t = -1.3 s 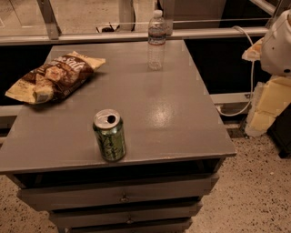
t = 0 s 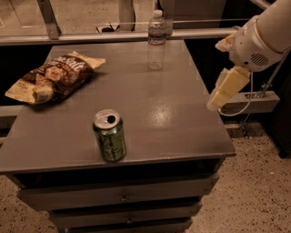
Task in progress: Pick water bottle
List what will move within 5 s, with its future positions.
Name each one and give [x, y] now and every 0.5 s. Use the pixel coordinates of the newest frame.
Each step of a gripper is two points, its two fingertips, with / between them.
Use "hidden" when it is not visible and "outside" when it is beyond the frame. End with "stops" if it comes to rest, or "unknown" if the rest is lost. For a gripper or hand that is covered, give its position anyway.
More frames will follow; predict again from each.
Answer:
clear plastic water bottle: [156, 42] [156, 42] [156, 42] [156, 42] [156, 42] [156, 42] [156, 42] [155, 42] [156, 41] [162, 37] [166, 39]
robot gripper: [211, 107]/[217, 47] [188, 90]/[199, 38] [180, 85]/[193, 35] [170, 79]/[191, 35] [159, 68]/[186, 32] [151, 61]/[177, 32] [146, 55]/[168, 33] [145, 51]/[158, 37] [148, 47]/[154, 37] [155, 46]/[161, 34] [162, 50]/[165, 37]

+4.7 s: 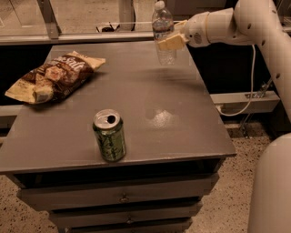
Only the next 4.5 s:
clear plastic water bottle: [164, 35] [167, 44] [167, 60] [164, 68] [162, 77] [160, 83] [159, 85] [157, 86] stops
robot gripper: [158, 46]/[163, 33] [163, 55]/[165, 42] [165, 70]/[164, 56] [166, 78]/[162, 64] [166, 87]/[160, 72] [168, 94]/[157, 76] [171, 98]/[152, 71] [175, 102]/[147, 66] [176, 103]/[145, 64] [180, 99]/[158, 56]

